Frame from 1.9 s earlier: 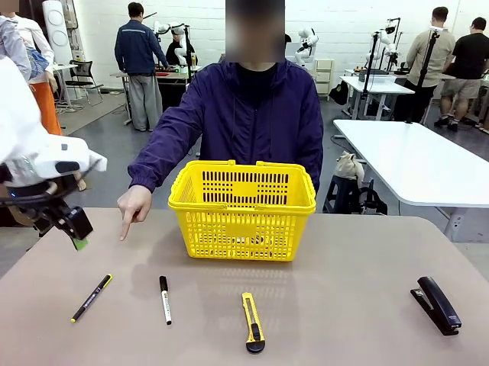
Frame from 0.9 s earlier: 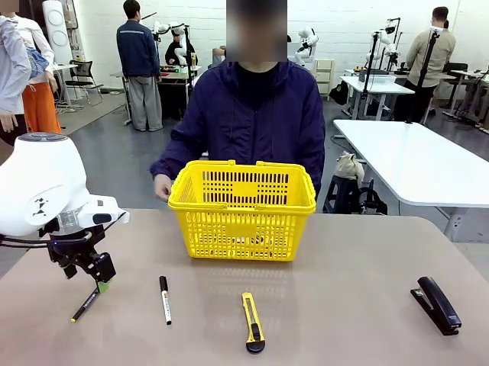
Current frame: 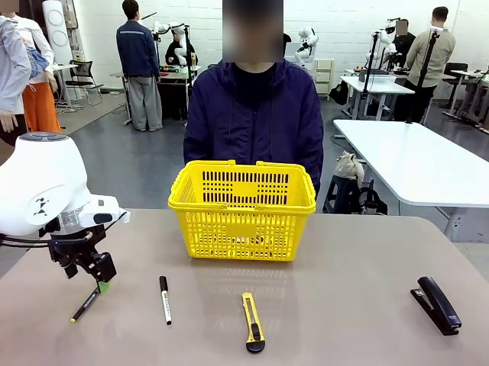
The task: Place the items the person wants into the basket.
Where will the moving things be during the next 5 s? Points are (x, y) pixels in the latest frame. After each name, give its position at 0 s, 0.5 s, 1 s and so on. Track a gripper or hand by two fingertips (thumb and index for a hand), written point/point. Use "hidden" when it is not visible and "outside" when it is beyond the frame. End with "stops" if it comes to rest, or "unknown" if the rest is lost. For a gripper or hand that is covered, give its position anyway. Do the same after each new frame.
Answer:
black and yellow pen: (92, 298) (92, 298) (92, 298) (92, 298) (92, 298) (92, 298) (90, 297) (85, 252) (80, 206) (79, 197) (107, 191)
robot's left gripper: (103, 289)/(74, 276) (104, 295)/(75, 282) (105, 300)/(77, 287) (104, 302)/(76, 289) (93, 298)/(92, 298) (94, 297)/(92, 295) (95, 297)/(92, 295) (89, 251)/(86, 249) (85, 195)/(81, 194) (85, 195)/(81, 194) (95, 193)/(92, 192)

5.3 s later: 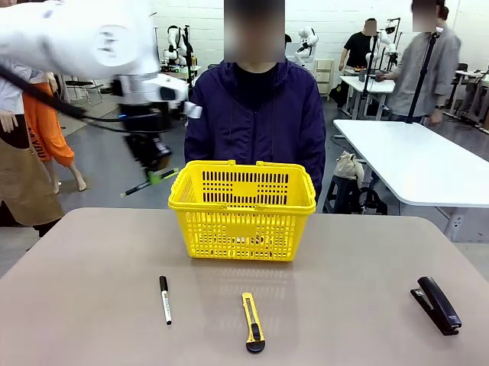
black and yellow pen: (150, 183) (197, 164) (225, 169) (225, 173) (225, 178) (227, 196) (230, 209) (231, 212) (228, 240) stops
robot's left gripper: (151, 184)/(148, 182) (203, 166)/(201, 164) (228, 169)/(226, 167) (230, 177)/(228, 176) (229, 179)/(227, 177) (227, 199)/(226, 197) (232, 209)/(229, 206) (234, 211)/(228, 202) (236, 209)/(226, 196) (233, 200)/(221, 187) (175, 155)/(158, 140)

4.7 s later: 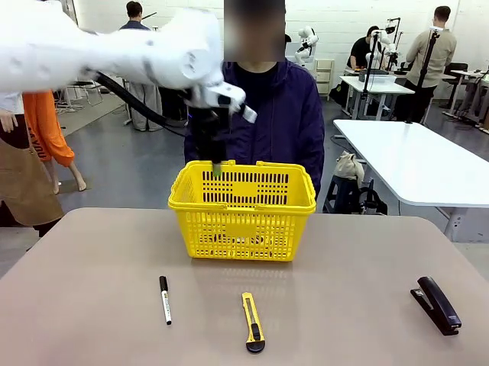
robot's left gripper: (220, 180)/(207, 166) (139, 155)/(119, 140) (113, 177)/(90, 165) (116, 172)/(94, 159) (115, 173)/(93, 160) (76, 147)/(59, 143) outside outside stops

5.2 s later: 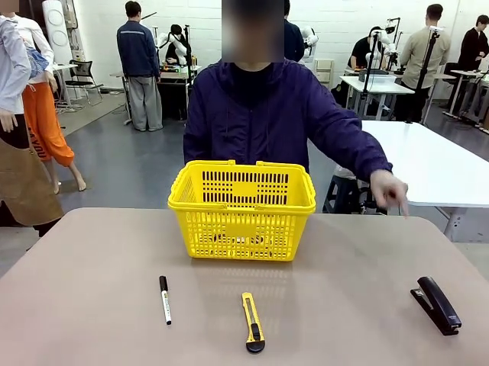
hand on the right: (383, 206)/(406, 217) (377, 220)/(402, 236) (373, 218)/(398, 234) (370, 216)/(394, 233) (372, 218)/(394, 235) (374, 221)/(395, 239) stops
robot's right gripper: outside outside outside outside/(480, 214) (484, 239)/(453, 245) (462, 255)/(432, 262) (450, 272)/(421, 279) (448, 275)/(419, 282) (447, 286)/(419, 292) (441, 293)/(426, 297) (439, 296)/(429, 299)

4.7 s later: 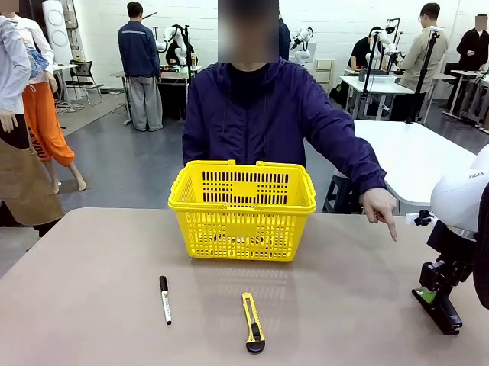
black stapler: (439, 306) (443, 301) (458, 255) (455, 162) (453, 161) (395, 165) (310, 165) (268, 164) (266, 163) (264, 164) (260, 176)
hand on the right: (374, 222)/(396, 240) (374, 221)/(395, 239) (366, 210)/(374, 213) (329, 213)/(339, 217) outside outside outside outside outside outside outside
robot's right gripper: (435, 297)/(431, 298) (438, 296)/(430, 298) (457, 244)/(447, 246) (452, 154)/(440, 156) (451, 153)/(439, 154) (436, 154)/(425, 156) (283, 163)/(276, 166) (261, 158)/(255, 162) (261, 156)/(256, 160) (261, 156)/(256, 160) (254, 168)/(250, 172)

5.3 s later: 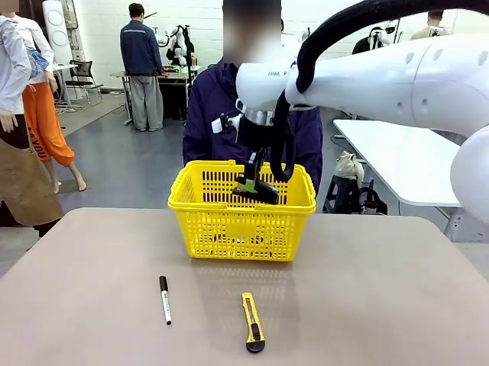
black stapler: (256, 190) (257, 213) (249, 229) (243, 242) stops
robot's right gripper: (252, 184)/(249, 188) (253, 210)/(250, 215) (255, 202)/(249, 213) (256, 201)/(249, 213) (259, 194)/(251, 206) (340, 136)/(326, 149) (431, 159)/(409, 171) (438, 177)/(412, 186) stops

